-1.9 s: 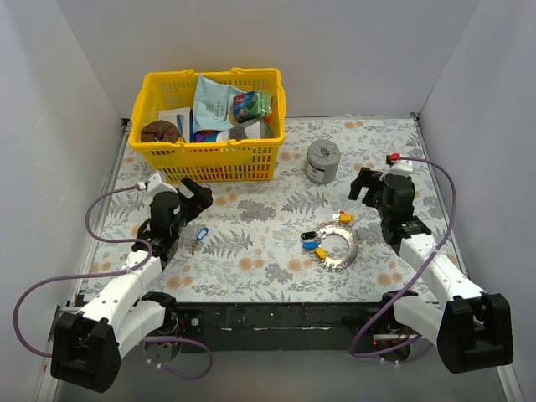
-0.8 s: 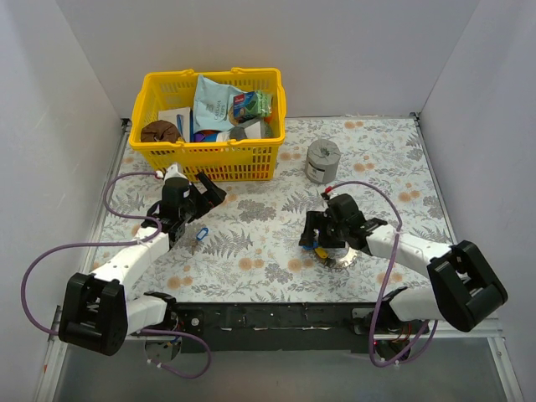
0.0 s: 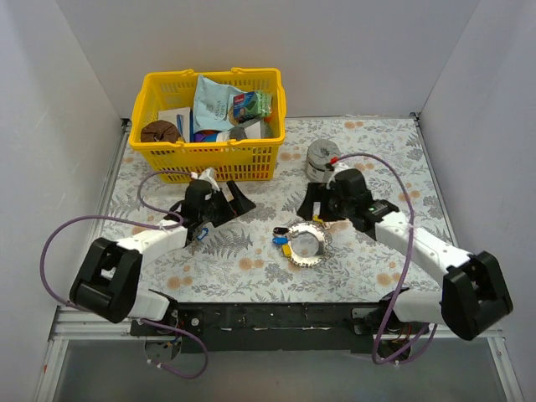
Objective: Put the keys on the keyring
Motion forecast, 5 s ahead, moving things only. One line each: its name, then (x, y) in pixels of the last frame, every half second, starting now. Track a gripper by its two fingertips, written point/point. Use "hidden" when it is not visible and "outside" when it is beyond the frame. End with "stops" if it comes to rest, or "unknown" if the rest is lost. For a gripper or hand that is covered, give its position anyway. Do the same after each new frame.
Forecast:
metal keyring with tagged keys: (303, 243) (302, 243) (293, 241) (290, 240) (290, 240) (289, 240) (288, 240) (286, 240) (287, 240) (287, 240) (285, 251)
robot's left gripper: (234, 215)/(255, 205) (270, 224)/(291, 217) (265, 225)/(288, 218) (252, 210)/(276, 205) (261, 213)/(285, 210) (269, 217)/(292, 216) stops
robot's right gripper: (298, 213)/(319, 213) (314, 243)/(334, 246) (295, 236)/(313, 238) (304, 237)/(326, 235) (307, 238)/(326, 235) (307, 241)/(317, 239) (308, 245)/(308, 245) (305, 239)/(319, 236) (310, 244)/(319, 244) (307, 249)/(312, 250) (311, 247)/(311, 247)

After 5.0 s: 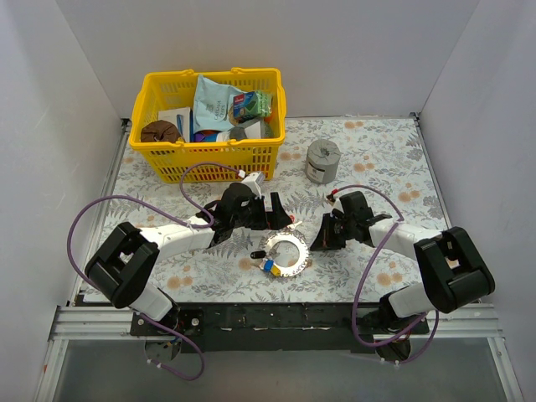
robot's left gripper: (269, 221)/(292, 221) (268, 222)/(291, 222) (272, 226)/(288, 226) (274, 228)/(285, 228) (272, 230)/(281, 230) (273, 231)/(280, 231) (275, 231)/(279, 231) (278, 227)/(279, 227) (282, 222)/(284, 222) (285, 222)/(288, 223) (276, 218)/(285, 221)
robot's right gripper: (312, 248)/(312, 248) (312, 245)/(321, 245) (311, 238)/(322, 238) stops

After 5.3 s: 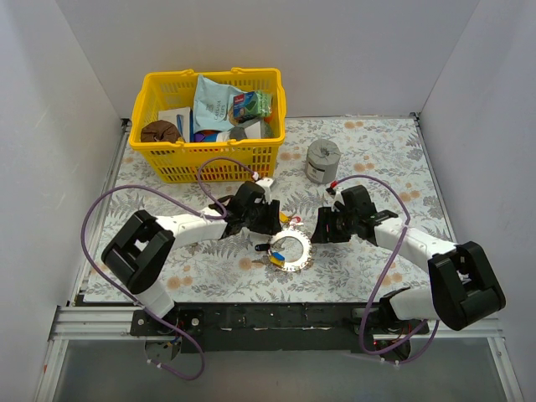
robot's left gripper: (269, 226)/(281, 229) (262, 235)/(276, 238) (264, 237)/(278, 238) (272, 234)/(286, 235) (281, 225)/(295, 227) (269, 225)/(283, 227) (260, 234)/(273, 237) (264, 241)/(276, 244) (263, 241)/(275, 243) stops
robot's right gripper: (311, 240)/(323, 240) (308, 245)/(321, 244) (303, 248)/(316, 246) (300, 251)/(313, 249) (298, 254)/(310, 252) (298, 248)/(311, 245) (297, 239)/(310, 236) (298, 239)/(311, 236) (303, 241)/(317, 239) (303, 243)/(314, 243) (299, 244)/(308, 243)

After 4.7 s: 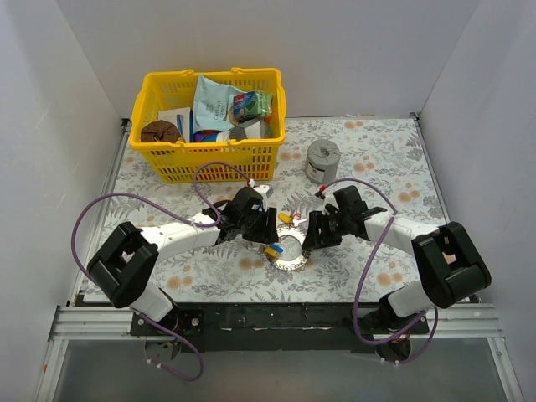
robot's left gripper: (265, 237)/(278, 239) (265, 237)/(278, 239) (265, 237)/(277, 239) (260, 244)/(272, 244) (265, 240)/(277, 239) (266, 222)/(280, 223) (255, 228)/(269, 229) (258, 239)/(272, 238) (269, 228)/(279, 228) (270, 218)/(282, 219) (263, 227)/(277, 228)
robot's right gripper: (302, 247)/(313, 246) (298, 243)/(307, 241) (302, 242)/(312, 240) (302, 247)/(312, 246) (297, 257)/(306, 256) (289, 265)/(297, 262) (293, 240)/(303, 237) (303, 237)/(314, 235) (304, 236)/(315, 234) stops

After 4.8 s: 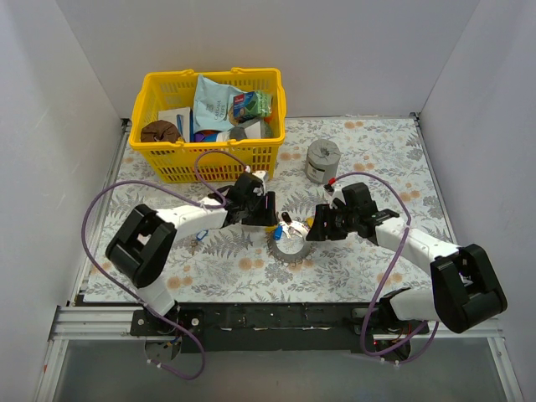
robot's left gripper: (262, 222)/(277, 223) (273, 226)/(285, 228) (280, 227)/(291, 229) (282, 232)/(293, 234) (283, 234)/(294, 236) (283, 234)/(294, 236) (287, 241)/(298, 243) (292, 248)/(302, 250) (281, 256)/(292, 259) (279, 249)/(291, 252) (263, 232)/(277, 231)
robot's right gripper: (307, 237)/(318, 236) (310, 236)/(320, 236) (310, 242)/(320, 242) (307, 247)/(315, 248) (303, 241)/(310, 242) (302, 234)/(309, 234) (307, 227)/(314, 228) (309, 229)/(317, 229) (310, 229)/(318, 229) (311, 238)/(318, 238) (308, 244)/(314, 244)

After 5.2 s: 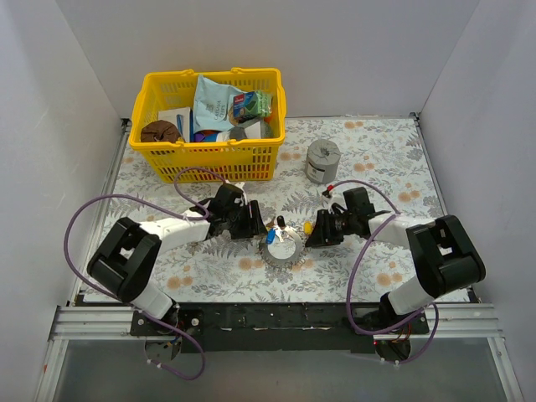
robot's left gripper: (253, 235)/(267, 233) (263, 230)/(276, 227) (267, 223)/(280, 221) (265, 225)/(278, 223) (264, 227)/(278, 225) (266, 227)/(279, 226) (269, 225)/(282, 224) (260, 222)/(275, 223) (272, 225)/(285, 227) (295, 238)/(305, 240) (300, 244)/(309, 245)
robot's right gripper: (305, 244)/(311, 244) (306, 249)/(307, 249) (306, 250)/(310, 250) (306, 248)/(308, 248) (307, 244)/(307, 244) (305, 236)/(305, 236) (305, 247)/(313, 243) (308, 231)/(315, 227) (308, 238)/(310, 237) (306, 248)/(312, 247) (302, 244)/(310, 243)

